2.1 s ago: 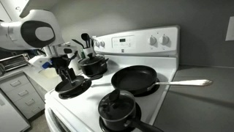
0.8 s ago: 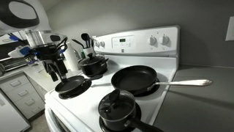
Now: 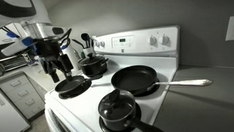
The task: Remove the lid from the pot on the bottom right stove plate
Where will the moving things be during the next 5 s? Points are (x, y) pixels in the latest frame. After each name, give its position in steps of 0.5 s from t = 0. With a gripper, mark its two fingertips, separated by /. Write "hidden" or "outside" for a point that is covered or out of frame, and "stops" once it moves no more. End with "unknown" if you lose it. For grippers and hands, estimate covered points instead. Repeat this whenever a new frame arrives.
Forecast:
black two-finger gripper: (57, 81)/(71, 81) (62, 87)/(80, 84) (71, 87)/(90, 84) (86, 87)/(107, 83) (88, 87)/(109, 84) (89, 89)/(110, 86) (89, 89)/(110, 86) (91, 87)/(112, 86) (95, 85)/(116, 85) (99, 82)/(121, 84) (101, 86)/(123, 88)

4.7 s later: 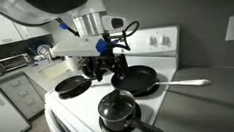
glass lid with black knob: (117, 105) (117, 105) (117, 105) (117, 104) (117, 104) (118, 104) (118, 103) (118, 103) (118, 100) (118, 96) (109, 90)
black two-finger gripper: (100, 81)/(122, 83) (102, 89)/(123, 91) (105, 96)/(124, 99) (107, 99)/(123, 102) (110, 99)/(121, 101) (113, 99)/(119, 101) (113, 98)/(118, 100) (113, 97)/(118, 98) (113, 94)/(119, 95) (113, 90)/(119, 91) (105, 85)/(110, 86)

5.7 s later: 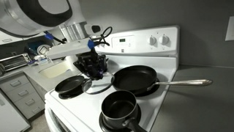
glass lid with black knob: (98, 83) (88, 83) (83, 86) (81, 96) (85, 102) (89, 100) (89, 97) (88, 99) (85, 103) (85, 104) (88, 106)
black two-finger gripper: (95, 78)/(99, 79) (85, 78)/(89, 79) (80, 81)/(84, 82) (79, 90)/(83, 92) (82, 96)/(86, 98) (85, 95)/(89, 97) (86, 92)/(90, 94) (84, 93)/(88, 96) (82, 98)/(85, 101) (82, 100)/(85, 102) (82, 98)/(86, 106)

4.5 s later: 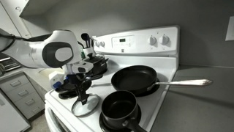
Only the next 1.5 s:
black two-finger gripper: (82, 100)/(85, 102) (82, 98)/(86, 106) (77, 89)/(82, 94) (71, 81)/(77, 83)

